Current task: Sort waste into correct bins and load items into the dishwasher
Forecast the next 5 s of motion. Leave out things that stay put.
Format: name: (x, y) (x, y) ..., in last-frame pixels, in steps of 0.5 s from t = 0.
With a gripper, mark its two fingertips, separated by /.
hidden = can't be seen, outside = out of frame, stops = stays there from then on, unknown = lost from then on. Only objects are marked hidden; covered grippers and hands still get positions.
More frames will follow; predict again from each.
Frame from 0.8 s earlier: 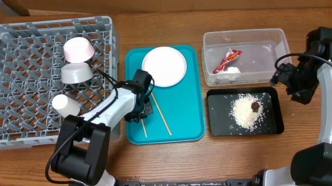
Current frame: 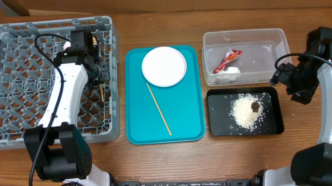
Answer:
wooden chopstick: (99, 73) (103, 81) stops
wooden chopstick: (159, 109) (159, 109) (142, 99) (121, 85) (100, 72) (101, 76) (102, 80) (103, 83) stops
round white plate: (164, 67) (164, 67) (165, 67) (166, 66) (167, 66) (162, 71) (157, 76) (148, 77) (125, 58) (110, 50) (107, 59)
robot's left gripper: (100, 76)/(102, 76) (127, 77)/(143, 75) (153, 112)/(167, 109) (148, 107)/(148, 107) (99, 71)/(99, 71) (117, 65)/(132, 64) (171, 78)/(185, 87) (173, 89)/(173, 89) (140, 42)/(140, 42) (115, 46)/(119, 43) (76, 66)/(101, 54)
robot's right gripper: (271, 86)/(291, 98) (271, 86)/(291, 98) (271, 86)/(291, 98) (271, 86)/(291, 98) (271, 86)/(291, 98) (271, 86)/(291, 98) (271, 86)/(291, 98) (271, 86)/(291, 98) (271, 86)/(291, 98) (271, 86)/(291, 98) (246, 64)/(268, 72)

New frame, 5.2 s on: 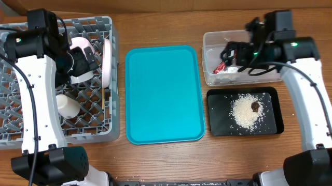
robot's left gripper: (71, 82)/(97, 68) (88, 98)/(117, 93) (86, 128)/(116, 126) (86, 129)/(116, 127) (87, 130)/(116, 127) (87, 130)/(116, 127) (86, 130)/(116, 127) (94, 110)/(122, 111) (98, 108)/(125, 110) stops
robot's right gripper: (220, 58)/(245, 60) (232, 73)/(259, 75) (243, 95)/(272, 97) (245, 90)/(274, 92) (251, 100)/(280, 98) (243, 105)/(270, 103) stops

